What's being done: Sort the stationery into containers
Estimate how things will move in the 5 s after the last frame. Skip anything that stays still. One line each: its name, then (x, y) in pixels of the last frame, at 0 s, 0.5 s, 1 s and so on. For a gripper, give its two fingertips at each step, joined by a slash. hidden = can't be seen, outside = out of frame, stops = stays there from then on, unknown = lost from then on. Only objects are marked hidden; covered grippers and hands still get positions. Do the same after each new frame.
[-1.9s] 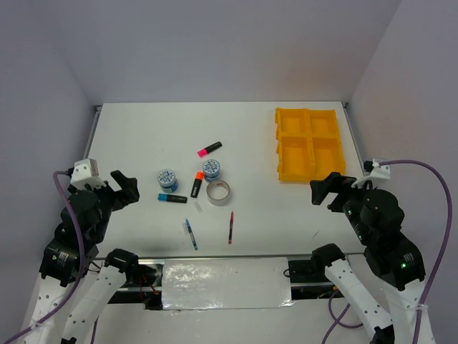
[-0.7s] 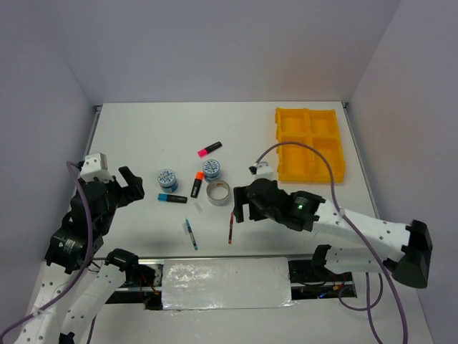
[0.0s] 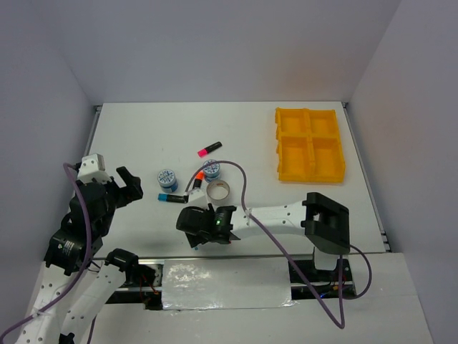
blue pen: (191, 234) (191, 234) hidden hidden hidden (232, 205) (260, 194) (265, 198) (263, 200) (261, 202) (260, 203)
robot's left gripper: (111, 185)/(138, 178) (110, 185)/(137, 178) (110, 185)/(136, 178) (111, 185)/(137, 178) (112, 185)/(138, 178) (113, 185)/(140, 178) (167, 195)/(189, 187) (191, 210)/(212, 199) (184, 207)/(203, 196) (186, 210)/(203, 200) (192, 207)/(199, 203)
robot's right gripper: (192, 238)/(207, 230) (189, 242)/(200, 235) (192, 242)/(197, 239) (195, 240)/(196, 239) (201, 237)/(202, 237) (218, 221)/(218, 220) (263, 205)/(263, 205) (267, 209)/(267, 209) (266, 212)/(267, 212) stops

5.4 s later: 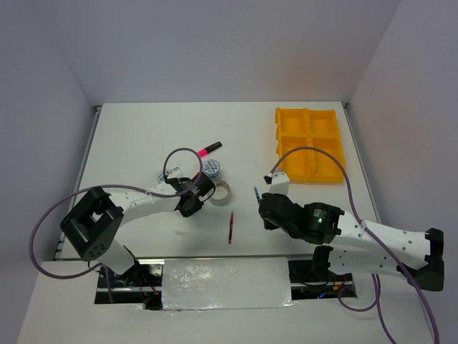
blue pen: (260, 203) (253, 206) (228, 217) (213, 220) (213, 211) (213, 207) (212, 207) (211, 208) (211, 206) (211, 204) (212, 202)
clear pen cap: hidden hidden hidden (195, 172) (200, 172) (204, 175) stops
robot's left gripper: (191, 210)/(194, 208) (190, 197)/(193, 195) (185, 170)/(188, 169) (194, 172)/(197, 172) (199, 172)/(201, 172) stops
robot's right gripper: (263, 213)/(263, 213) (257, 215)/(258, 215) (230, 228)/(230, 228) (215, 228)/(216, 228) (215, 219)/(216, 218) (215, 216)/(215, 216) (216, 215)/(216, 215) (214, 217)/(214, 217) (214, 215)/(214, 215) stops

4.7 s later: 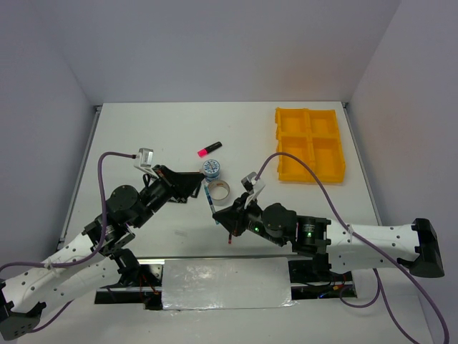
blue pen: (211, 204) (212, 201) (213, 197) (213, 192) (211, 189) (210, 189) (211, 192) (213, 196) (214, 196) (216, 197) (218, 198)
clear pen cap: (203, 176) (205, 177) (207, 175) (207, 171) (204, 169) (200, 169) (204, 173) (208, 178) (209, 178) (210, 179) (212, 179)
robot's left gripper: (201, 174)/(203, 174) (203, 175)/(205, 175) (205, 174)/(207, 174) (207, 169)/(209, 169) (208, 169)/(211, 170) (212, 177)/(215, 179) (216, 182)/(217, 183) (221, 190)/(222, 192) (222, 190)/(223, 192) (217, 179)/(227, 196) (213, 171)/(223, 188)
robot's right gripper: (214, 213)/(214, 213) (214, 211)/(215, 211) (215, 206)/(216, 206) (214, 202)/(214, 201) (215, 201)/(215, 200) (214, 199)/(214, 198) (211, 203)/(214, 198) (204, 207)/(208, 200) (206, 202)/(207, 201) stops

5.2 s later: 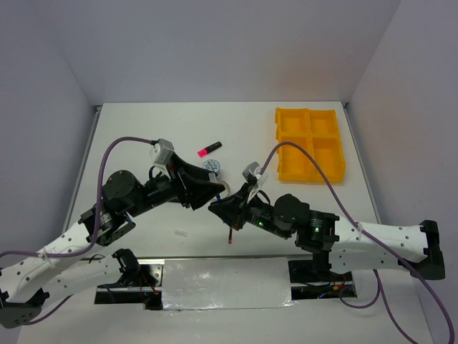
blue pen: (219, 198) (218, 198) (218, 198) (218, 194) (218, 182) (215, 188) (248, 166) (289, 138) (294, 147) (290, 164) (293, 164)
clear pen cap: (213, 179) (214, 180) (213, 179) (212, 175) (209, 165) (206, 172) (242, 151) (288, 121) hidden (296, 156) (298, 157)
robot's left gripper: (216, 174)/(224, 186) (221, 179)/(221, 180) (220, 181)/(220, 181) (220, 177)/(221, 178) (221, 170)/(221, 170) (220, 172)/(224, 176) (194, 162)/(213, 174) (152, 182)/(176, 186) (143, 194)/(167, 200) (143, 195)/(167, 201) (133, 197)/(159, 198)
robot's right gripper: (209, 205)/(209, 204) (209, 207)/(210, 206) (210, 205)/(211, 204) (209, 201)/(209, 200) (211, 189)/(212, 188) (211, 193)/(212, 192) (216, 182)/(217, 182) (291, 137)/(292, 137) (291, 150)/(292, 150) (287, 151)/(298, 154) (248, 146)/(271, 145)

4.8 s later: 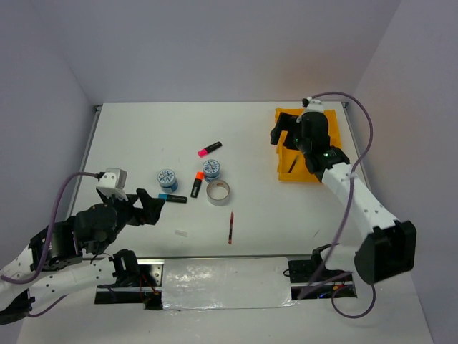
red pen: (231, 227) (231, 227) (231, 227) (232, 227) (235, 227) (239, 226) (245, 222) (244, 225) (242, 230) stops
robot's left gripper: (138, 196)/(164, 199) (118, 201)/(145, 194) (117, 202)/(144, 194) (117, 201)/(144, 193) (117, 200)/(144, 194) (123, 202)/(148, 193) (162, 206)/(182, 191) (164, 229)/(178, 208) (170, 237)/(182, 217) (173, 241)/(184, 223) (174, 240)/(182, 227)
robot's right gripper: (272, 133)/(294, 137) (231, 200)/(255, 196) (227, 228)/(249, 223) (229, 229)/(240, 227) (234, 228)/(234, 228) (238, 230)/(238, 230) (245, 222)/(245, 222) (246, 226)/(246, 226) (242, 231)/(242, 231) stops

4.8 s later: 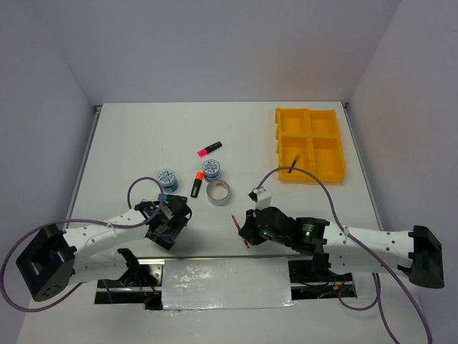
red pen: (240, 231) (241, 231) (241, 232) (237, 236) (225, 247) (216, 244) (215, 235) (219, 233) (221, 231) stops
clear pen cap: (181, 233) (181, 233) (181, 232) (182, 231) hidden (208, 204) (211, 204) stops
robot's left gripper: (173, 242)/(183, 225) (176, 237)/(181, 230) (178, 235)/(180, 231) (180, 230)/(182, 228) (192, 209)/(194, 207) (204, 203)/(206, 202) (208, 203)/(211, 203) stops
robot's right gripper: (240, 232)/(241, 232) (241, 233)/(242, 233) (242, 232)/(242, 232) (239, 234)/(239, 234) (224, 247)/(224, 247) (214, 244)/(214, 244) (215, 237)/(215, 236) (219, 233)/(219, 233) (221, 232)/(221, 232) stops

